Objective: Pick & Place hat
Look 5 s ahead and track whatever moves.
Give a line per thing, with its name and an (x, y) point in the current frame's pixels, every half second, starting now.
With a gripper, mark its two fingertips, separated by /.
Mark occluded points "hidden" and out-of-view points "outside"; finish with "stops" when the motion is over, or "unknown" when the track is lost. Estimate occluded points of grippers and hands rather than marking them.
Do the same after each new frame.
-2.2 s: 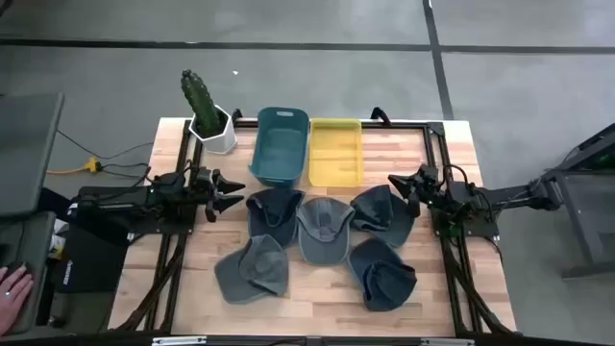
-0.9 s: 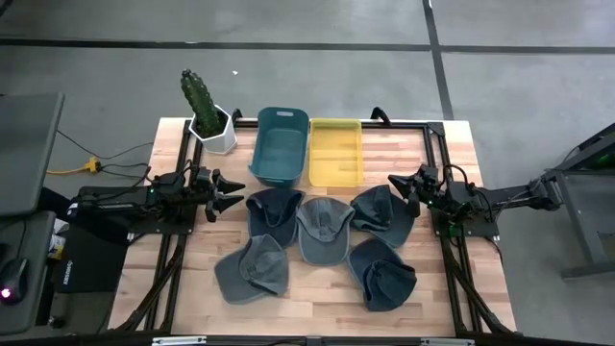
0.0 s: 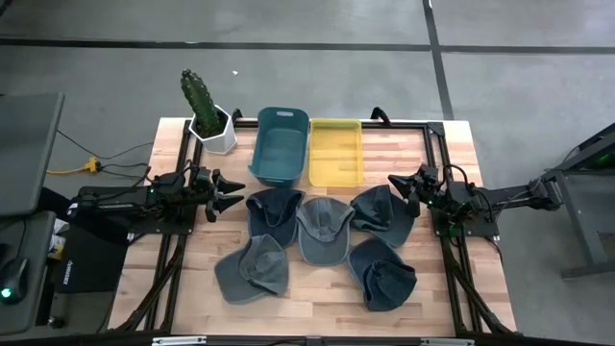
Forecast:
robot's left gripper: (244, 188)/(243, 197) (244, 188)/(243, 197) (243, 184)/(243, 194) (242, 181)/(241, 188) (239, 177)/(238, 185) (237, 183)/(242, 182) (252, 200)/(262, 197) (239, 200)/(251, 197) (239, 199)/(256, 197) (238, 203)/(257, 201) (251, 198)/(269, 194)

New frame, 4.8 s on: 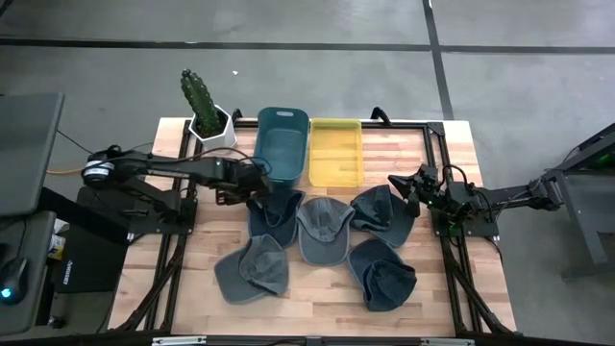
robot's left gripper: (247, 199)/(265, 195) (251, 207)/(269, 204) (249, 208)/(267, 205) (248, 201)/(267, 201) (246, 205)/(265, 206) (248, 200)/(262, 213) (242, 203)/(253, 220) (229, 222)/(243, 236) (236, 236)/(250, 242) (240, 228)/(255, 226) (254, 223)/(269, 220)

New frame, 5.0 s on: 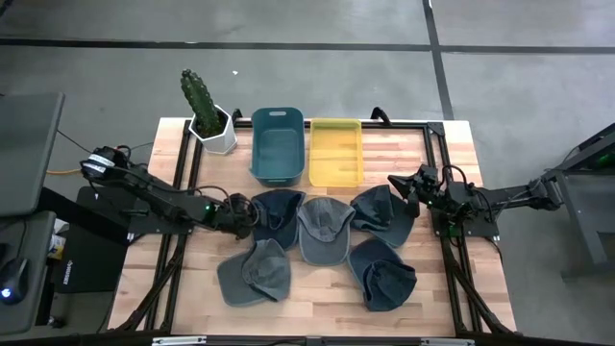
navy baseball cap: (275, 218) (275, 218) (277, 218) (279, 220) (283, 220) (284, 217) (284, 213) (288, 201) (288, 183) (281, 151) (282, 135)
robot's left gripper: (254, 223)/(269, 220) (259, 222)/(272, 220) (264, 222)/(272, 221) (268, 224)/(268, 224) (270, 221)/(270, 221) (268, 216)/(268, 216) (271, 211)/(271, 211) (272, 203)/(272, 203) (277, 181)/(277, 181) (266, 146)/(266, 146) (266, 128)/(266, 128)

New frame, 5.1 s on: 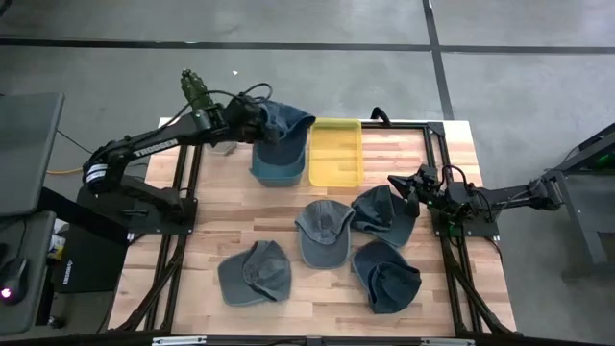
navy baseball cap: (283, 132) (284, 145) (286, 148) (285, 152) stops
robot's left gripper: (269, 130)/(269, 130) (272, 143)/(272, 143) (273, 145)/(276, 144) (265, 146)/(279, 145) (259, 137)/(276, 137) (275, 145)/(291, 147) (284, 170)/(299, 174) (285, 188)/(301, 194) (284, 186)/(299, 195) (276, 182)/(291, 192) (267, 186)/(280, 196)
robot's right gripper: (388, 178)/(388, 178) (388, 178)/(388, 178) (388, 178)/(388, 178) (388, 178)/(388, 178) (388, 178)/(388, 178) (388, 178)/(388, 178) (388, 178)/(388, 178) (389, 177)/(389, 176) (386, 183)/(387, 182) (393, 184)/(394, 180) (402, 178)/(407, 168)

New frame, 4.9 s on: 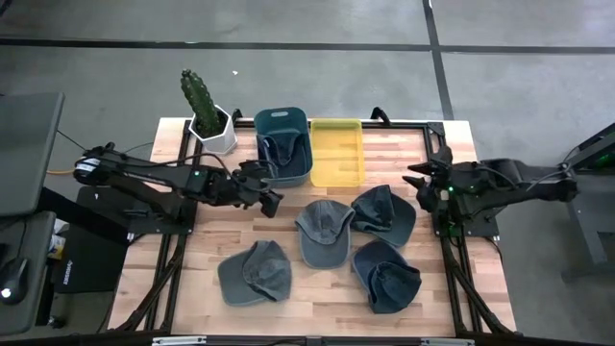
dark slate-blue baseball cap: (384, 215) (384, 215) (384, 215) (384, 215) (384, 215) (384, 215) (384, 215) (385, 217) (385, 219) (389, 216) (389, 203)
robot's left gripper: (270, 186)/(283, 195) (264, 189)/(275, 199) (271, 193)/(280, 204) (272, 198)/(279, 210) (272, 202)/(278, 214) (272, 204)/(278, 216) (272, 206)/(278, 218) (272, 206)/(278, 218) (272, 205)/(278, 217) (271, 204)/(278, 215) (272, 202)/(279, 212)
robot's right gripper: (402, 179)/(406, 170) (407, 187)/(412, 176) (406, 200)/(411, 191) (391, 197)/(398, 190) (386, 193)/(394, 187) (380, 194)/(391, 187) (377, 202)/(388, 196) (382, 205)/(391, 200) (387, 203)/(389, 202) (393, 201)/(394, 200) (400, 196)/(401, 195)

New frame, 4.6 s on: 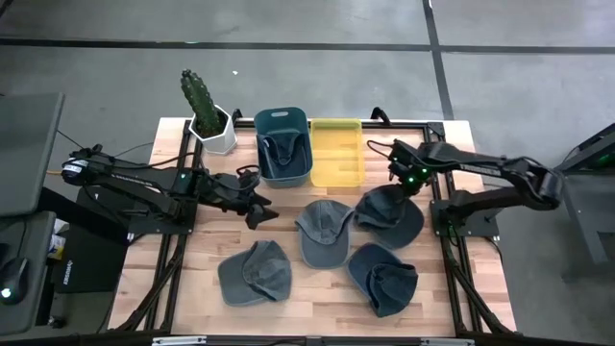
dark slate-blue baseball cap: (390, 215) (389, 200) (388, 186) (366, 161) (337, 155) (327, 151) (317, 153) (311, 156) (307, 159) (305, 162) (306, 165)
robot's left gripper: (271, 204)/(279, 214) (272, 201)/(280, 211) (271, 197)/(280, 204) (281, 186)/(290, 192) (290, 174)/(301, 183) (296, 166)/(307, 179) (292, 156)/(306, 169) (288, 153)/(303, 164) (287, 152)/(302, 162) (288, 154)/(302, 163) (295, 161)/(305, 168)
robot's right gripper: (395, 200)/(396, 199) (402, 195)/(403, 194) (402, 177)/(403, 176) (378, 155)/(379, 154) (347, 149)/(348, 148) (339, 145)/(340, 144) (330, 148)/(331, 147) (321, 153)/(322, 152) (317, 161)/(317, 160) (316, 167)/(317, 166) (317, 169)/(317, 168)

